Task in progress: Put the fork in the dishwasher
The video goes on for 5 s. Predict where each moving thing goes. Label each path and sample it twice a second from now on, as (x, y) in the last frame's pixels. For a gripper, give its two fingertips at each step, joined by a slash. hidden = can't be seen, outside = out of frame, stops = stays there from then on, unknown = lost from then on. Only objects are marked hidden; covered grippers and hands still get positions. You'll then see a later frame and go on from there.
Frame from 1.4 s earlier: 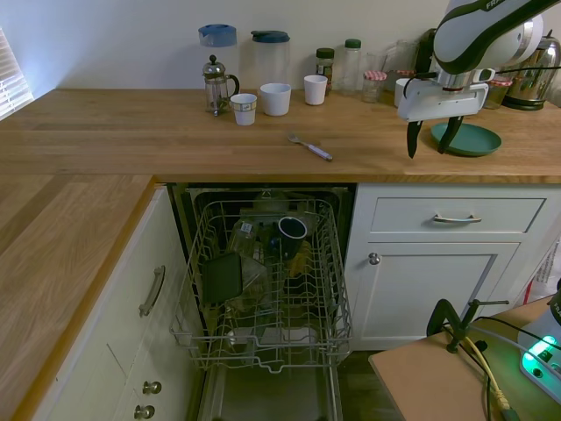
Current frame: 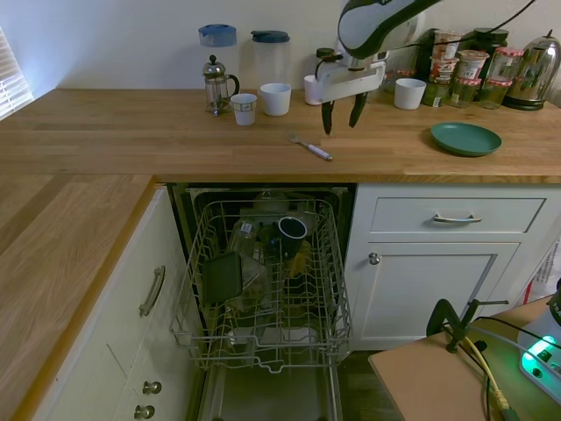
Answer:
fork with lavender handle: (310, 147) (310, 147) (310, 147) (310, 147) (310, 147) (311, 147) (315, 146) (333, 143) (352, 139) (360, 143) (346, 178)
robot gripper: (328, 134)/(352, 127) (311, 142)/(334, 135) (302, 147)/(325, 140) (300, 150)/(322, 144) (301, 152)/(320, 145) (305, 151)/(318, 146) (312, 149)/(317, 147) (331, 145)/(336, 144) (349, 142)/(355, 140) (357, 146)/(363, 144) (342, 180)/(350, 179)

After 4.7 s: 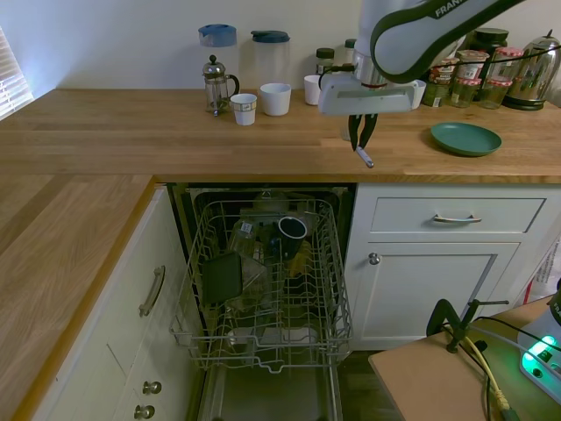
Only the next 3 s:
fork with lavender handle: (358, 148) (335, 203) (323, 238) (315, 258) (305, 279) (301, 289) (294, 304)
robot gripper: (354, 151)/(361, 150) (332, 205)/(341, 204) (318, 241)/(328, 240) (310, 260)/(319, 259) (300, 279)/(309, 278) (296, 288)/(305, 288) (290, 289)/(306, 288)

